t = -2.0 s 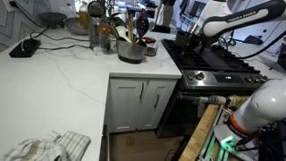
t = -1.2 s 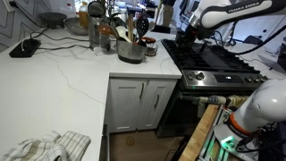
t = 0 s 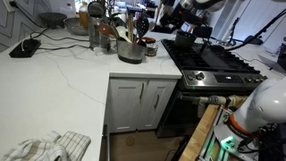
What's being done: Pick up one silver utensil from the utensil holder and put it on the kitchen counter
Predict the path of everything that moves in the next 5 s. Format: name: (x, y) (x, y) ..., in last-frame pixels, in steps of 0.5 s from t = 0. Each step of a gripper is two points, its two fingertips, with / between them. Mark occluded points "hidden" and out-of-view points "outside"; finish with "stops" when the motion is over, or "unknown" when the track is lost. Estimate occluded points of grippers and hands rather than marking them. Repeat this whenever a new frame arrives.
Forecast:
silver utensil: (136, 34) (136, 34) (136, 34) (136, 34) (136, 34) (136, 34) (136, 33) (137, 27) (142, 18) (150, 11) (158, 13)
gripper: (170, 33)/(160, 31) (159, 34)/(148, 29) (152, 36)/(142, 30) (146, 37)/(141, 34) (145, 37)/(140, 34) (142, 36)/(141, 35) (141, 33)/(140, 32) (143, 24)/(143, 24) (148, 17)/(147, 16) (155, 7)/(154, 6) outside

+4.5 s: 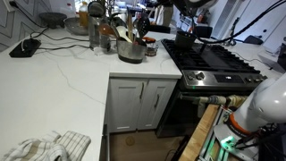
silver utensil: (151, 10) (159, 13) (167, 16) (171, 18) (169, 19) (167, 20) (165, 20) (162, 23) (158, 31) (156, 41) (155, 46)
gripper: (155, 6)/(155, 6) outside (179, 4)/(178, 3) (183, 13)/(183, 12) (181, 14)/(181, 13) (177, 16)/(177, 15) (172, 18)/(172, 18) (170, 20)/(170, 20) (165, 31)/(165, 30) (163, 39)/(163, 39) (159, 44)/(159, 44)

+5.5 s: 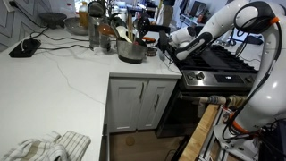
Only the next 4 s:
gripper: (156, 46)/(156, 46) (157, 47)/(157, 46) (156, 48)/(156, 47) (156, 51)/(156, 46) (157, 51)/(156, 41) (161, 48)/(159, 39) (170, 38)/(167, 30) (170, 27)/(167, 21) (173, 30)/(166, 24)

